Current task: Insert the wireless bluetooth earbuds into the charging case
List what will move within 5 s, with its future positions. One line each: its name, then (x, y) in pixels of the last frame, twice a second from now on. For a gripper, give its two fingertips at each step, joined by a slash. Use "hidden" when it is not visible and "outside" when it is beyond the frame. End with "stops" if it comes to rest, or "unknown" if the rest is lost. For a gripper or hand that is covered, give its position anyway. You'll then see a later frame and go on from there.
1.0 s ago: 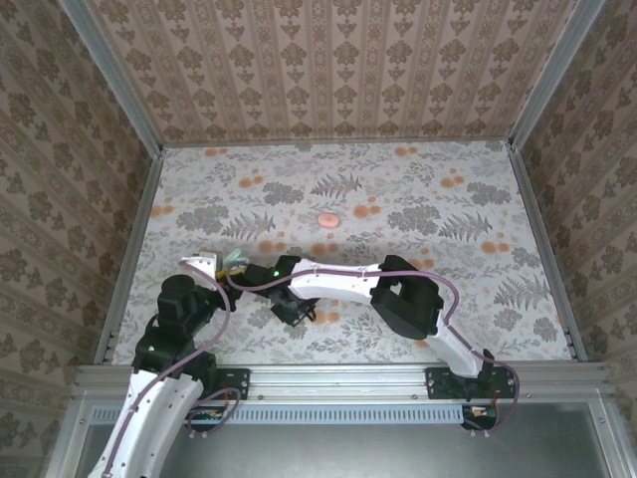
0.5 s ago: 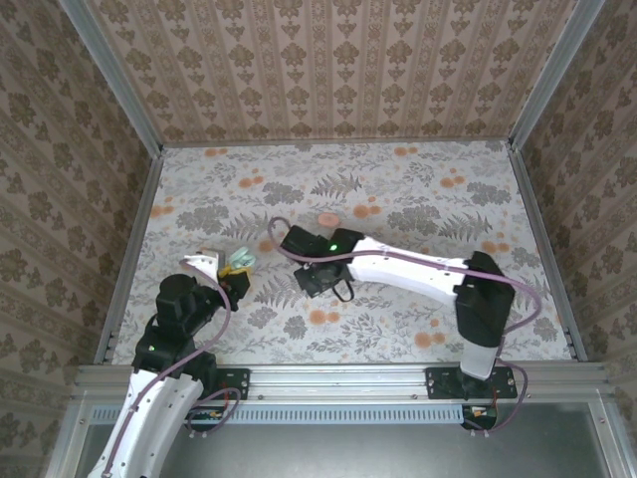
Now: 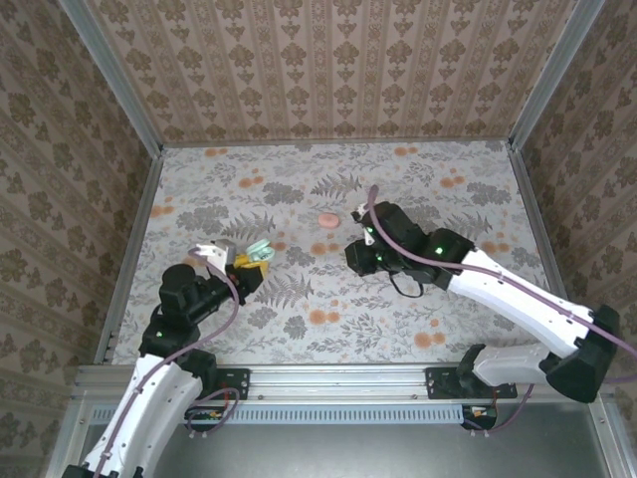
mint green charging case: (260, 252) (304, 259) (333, 264) (342, 265) (344, 262) stops
robot's left gripper: (256, 258)/(263, 262) (297, 262)/(303, 269) (335, 266)/(339, 275) (339, 266)/(342, 276) (341, 267)/(344, 277) (342, 265)/(344, 274) (342, 265)/(344, 274) (341, 266)/(344, 275) (341, 265)/(344, 275) (340, 263)/(343, 273) (340, 260)/(343, 270)
robot's right gripper: (349, 255)/(355, 253) (363, 254)/(369, 253) (344, 264)/(347, 263) (345, 266)/(348, 265) (351, 261)/(354, 259) (350, 264)/(354, 262) (349, 265)/(354, 263) (348, 266)/(354, 264) (348, 267)/(356, 264) (347, 263)/(356, 259) (351, 259)/(362, 255)

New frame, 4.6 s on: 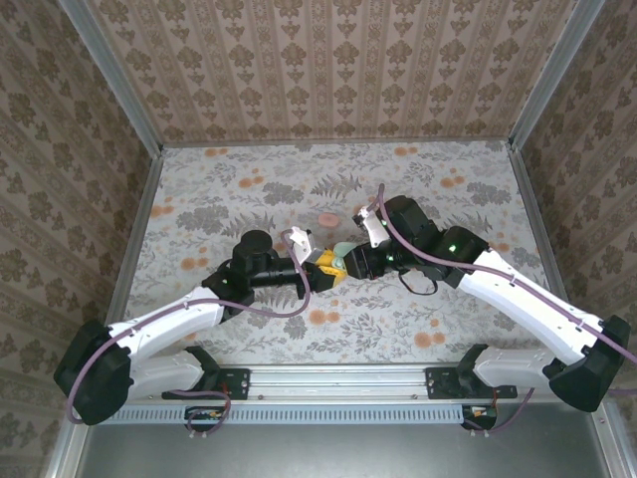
mint green charging case: (342, 258) (345, 259) (345, 258) (342, 257) (340, 254) (336, 251) (347, 240) (350, 250) (345, 264) stops
robot's left gripper: (340, 263)/(343, 272) (340, 259)/(343, 269) (339, 259)/(342, 269) (337, 256)/(340, 266) (335, 253)/(339, 262) (333, 248)/(338, 259) (306, 236)/(325, 268) (263, 250)/(291, 269) (250, 260)/(280, 272) (229, 259)/(263, 264) (189, 252)/(227, 251)
robot's right gripper: (347, 263)/(356, 259) (355, 256)/(366, 252) (360, 241)/(377, 237) (342, 238)/(359, 239) (338, 247)/(352, 252) (336, 244)/(341, 248) (349, 230)/(353, 235) (350, 247)/(355, 251) (341, 255)/(351, 260) (362, 239)/(383, 242) (429, 238)/(468, 239)

